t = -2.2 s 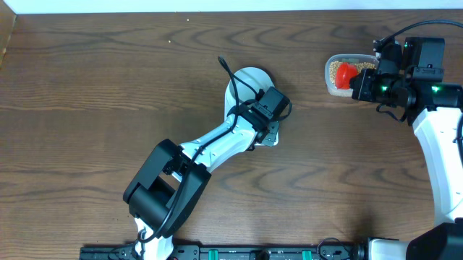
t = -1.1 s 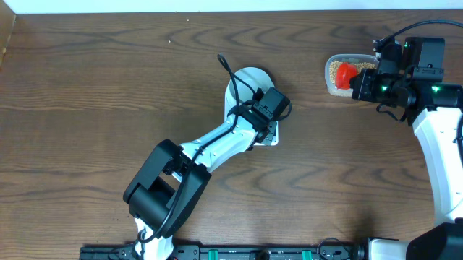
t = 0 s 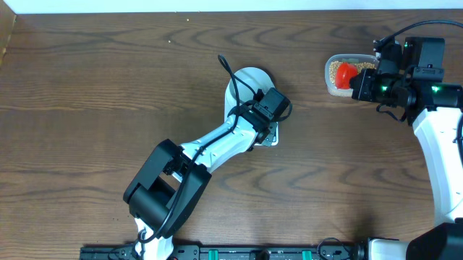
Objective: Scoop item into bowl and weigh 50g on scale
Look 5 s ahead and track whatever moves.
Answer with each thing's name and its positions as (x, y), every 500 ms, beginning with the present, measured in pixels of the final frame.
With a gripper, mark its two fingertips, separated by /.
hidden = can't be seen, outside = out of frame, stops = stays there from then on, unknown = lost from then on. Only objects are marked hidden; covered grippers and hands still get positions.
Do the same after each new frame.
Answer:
robot's left gripper: (256, 129)/(257, 130) (256, 129)/(257, 130) (255, 130)/(256, 130) (255, 129)/(256, 130) (258, 110)/(261, 112) (245, 115)/(260, 119) (223, 102)/(254, 113) (213, 116)/(242, 128) (216, 121)/(243, 134) (216, 114)/(245, 127) (208, 123)/(237, 135)

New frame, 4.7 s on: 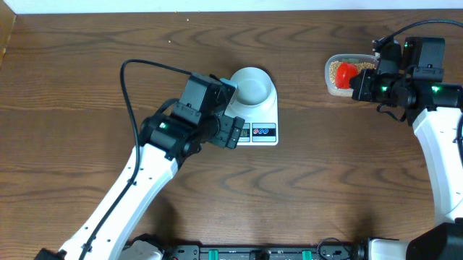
red measuring scoop: (348, 77) (348, 77) (348, 78) (348, 78) (348, 78) (348, 79) (347, 82) (347, 85) (347, 84) (347, 81) (365, 65)
robot's left gripper: (211, 113)/(240, 127) (208, 120)/(237, 133) stops
robot's right gripper: (351, 82)/(351, 82) (351, 83)/(351, 83) (351, 83)/(351, 83) (351, 83)/(351, 83) (351, 83)/(351, 83) (351, 83)/(351, 83) (350, 87)/(350, 87) (350, 89)/(350, 89) (350, 89)/(350, 89) (351, 85)/(351, 85) (362, 67)/(362, 67)

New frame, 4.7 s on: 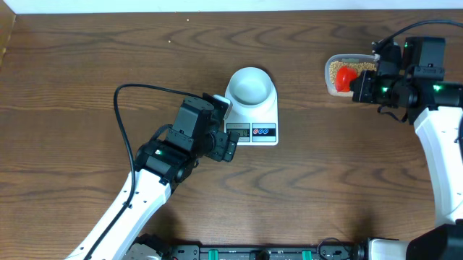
red measuring scoop: (348, 79) (376, 55) (378, 63) (372, 72) (366, 73) (360, 74) (357, 74) (353, 73) (357, 72) (360, 69) (362, 66)
robot's right gripper: (352, 83)/(352, 83) (374, 63)/(374, 63) (376, 68)/(376, 68) (370, 72)/(370, 72) (366, 74)/(366, 74) (362, 75)/(362, 75) (359, 75)/(359, 75) (356, 77)/(356, 77) (367, 75)/(367, 75) (371, 71)/(371, 71) (375, 71)/(375, 71)

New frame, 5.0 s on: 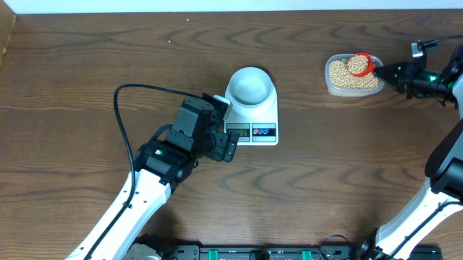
red measuring scoop: (362, 66) (360, 58) (332, 59) (293, 68) (269, 77) (260, 80) (256, 79) stops
robot's right gripper: (375, 71)/(375, 71) (374, 66)/(374, 66) (343, 64)/(343, 64) (302, 71)/(302, 71) (283, 79)/(283, 79) (272, 83)/(272, 83) (267, 81)/(267, 81) (265, 77)/(265, 77) (263, 77)/(263, 77) (263, 78)/(263, 78) (263, 70)/(263, 70)

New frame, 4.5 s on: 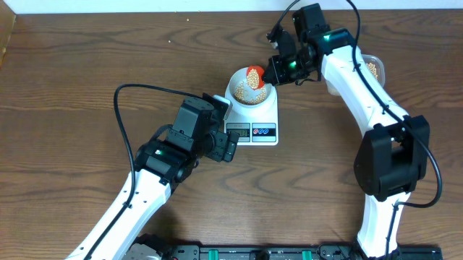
red measuring scoop: (257, 77) (256, 76) (255, 76) (254, 75) (254, 69) (270, 58) (297, 53) (324, 52) (340, 51) (353, 50) (366, 49)
robot's right gripper: (263, 78)/(263, 78) (263, 70)/(263, 70) (256, 72)/(256, 72) (255, 71)/(255, 71) (252, 71)/(252, 71) (277, 62)/(277, 62) (305, 56)/(305, 56) (330, 57)/(330, 57) (339, 56)/(339, 56) (352, 56)/(352, 56) (367, 52)/(367, 52)

